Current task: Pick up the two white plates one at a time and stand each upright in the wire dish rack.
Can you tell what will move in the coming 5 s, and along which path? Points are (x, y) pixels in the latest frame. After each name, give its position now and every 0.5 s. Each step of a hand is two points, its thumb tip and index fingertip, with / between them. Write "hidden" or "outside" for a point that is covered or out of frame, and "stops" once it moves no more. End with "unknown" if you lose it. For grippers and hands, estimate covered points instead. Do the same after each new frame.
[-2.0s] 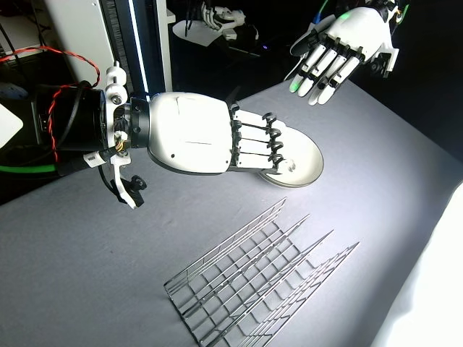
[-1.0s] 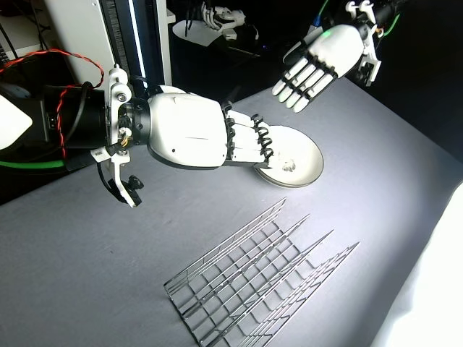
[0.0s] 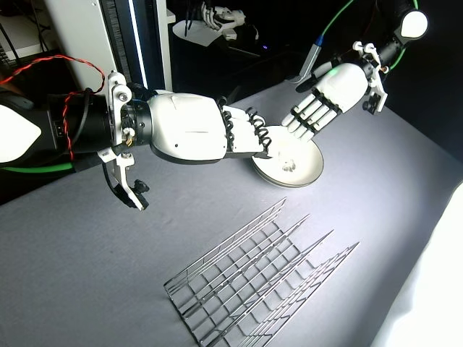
white plate with dark rim: (288, 155) (288, 155) (288, 155) (288, 155) (288, 155) (284, 158) (276, 160) stops
left robot hand: (216, 123)/(264, 124) (210, 145)/(252, 140) (221, 149)/(263, 139) (229, 153)/(270, 139) (230, 156)/(272, 140) (227, 160)/(273, 140) (210, 181)/(275, 142) (217, 185)/(275, 144) (225, 183)/(280, 147) (235, 183)/(284, 151) (247, 178)/(284, 153)
right robot hand: (297, 90)/(284, 124) (298, 100)/(283, 134) (302, 105)/(288, 139) (303, 108)/(291, 142) (302, 107)/(291, 142) (290, 110)/(278, 144) (279, 119)/(270, 150) stops

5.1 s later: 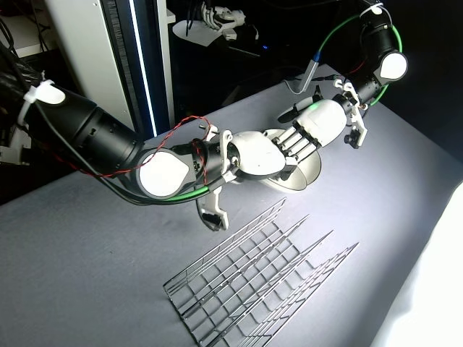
white plate with dark rim: (276, 160) (274, 160) (274, 156) (279, 142) (287, 138) (295, 157) (302, 176) (311, 193) (309, 212) (281, 244) (257, 262)
left robot hand: (249, 177)/(284, 153) (257, 164)/(281, 148) (259, 159)/(287, 140) (266, 144)/(301, 122) (276, 136)/(316, 115) (283, 150)/(330, 132) (290, 164)/(344, 148) (297, 177)/(355, 166) (296, 195)/(352, 186) (270, 226)/(319, 226) (248, 241)/(289, 251)
right robot hand: (279, 119)/(270, 150) (282, 118)/(276, 149) (296, 103)/(295, 140) (318, 81)/(326, 123) (328, 75)/(344, 116) (314, 83)/(327, 120) (301, 91)/(310, 124) (292, 99)/(299, 134) (292, 103)/(297, 142) (293, 106)/(297, 146) (295, 107)/(299, 148)

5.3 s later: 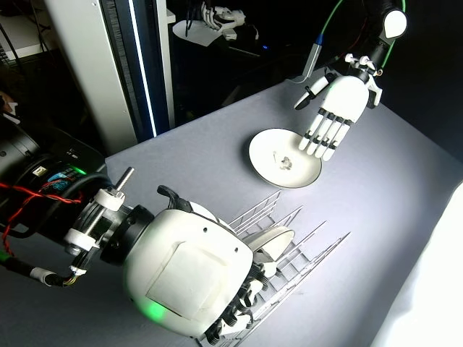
white plate with dark rim: (285, 158) (285, 158) (285, 158) hidden (295, 152) stops
left robot hand: (235, 250)/(271, 266) (233, 244)/(276, 265) (242, 220)/(321, 234) (271, 166)/(365, 160) (253, 137)/(318, 120) (237, 162)/(307, 127) (249, 171)/(303, 141) (256, 173)/(306, 145) (264, 172)/(309, 148) (269, 165)/(307, 145) (274, 158)/(305, 143)

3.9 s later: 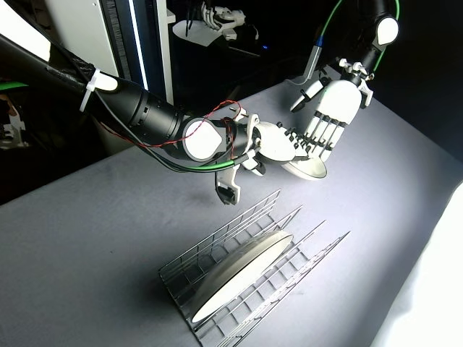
white plate with dark rim: (295, 152) (294, 152) (293, 151) (292, 151) (291, 144) (289, 136) (303, 122) (315, 128) (314, 134) (298, 152) (280, 174)
left robot hand: (263, 173)/(310, 148) (268, 167)/(307, 146) (273, 160)/(305, 143) (279, 153)/(303, 141) (279, 139)/(309, 124) (280, 126)/(314, 108) (294, 109)/(326, 91) (302, 111)/(337, 100) (297, 117)/(338, 112) (280, 136)/(326, 130) (263, 159)/(310, 152)
right robot hand: (292, 111)/(300, 150) (292, 110)/(300, 149) (293, 110)/(300, 149) (293, 110)/(300, 149) (302, 102)/(311, 145) (312, 94)/(322, 140) (324, 86)/(331, 135) (328, 85)/(336, 131) (323, 89)/(334, 131) (320, 90)/(332, 132) (320, 91)/(332, 132)

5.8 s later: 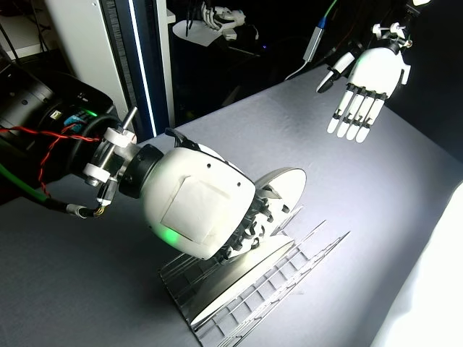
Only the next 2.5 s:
white plate with dark rim: (241, 280) (237, 281) (233, 283) stops
white plate with dark rim: (263, 214) (260, 219) (257, 224) stops
left robot hand: (247, 197)/(287, 209) (246, 193)/(309, 203) (244, 189)/(331, 196) (256, 149)/(337, 140) (253, 120)/(317, 106) (246, 104)/(292, 92)
right robot hand: (318, 91)/(330, 132) (318, 91)/(329, 132) (317, 91)/(328, 132) (317, 92)/(329, 133) (311, 87)/(320, 127) (304, 79)/(306, 118)

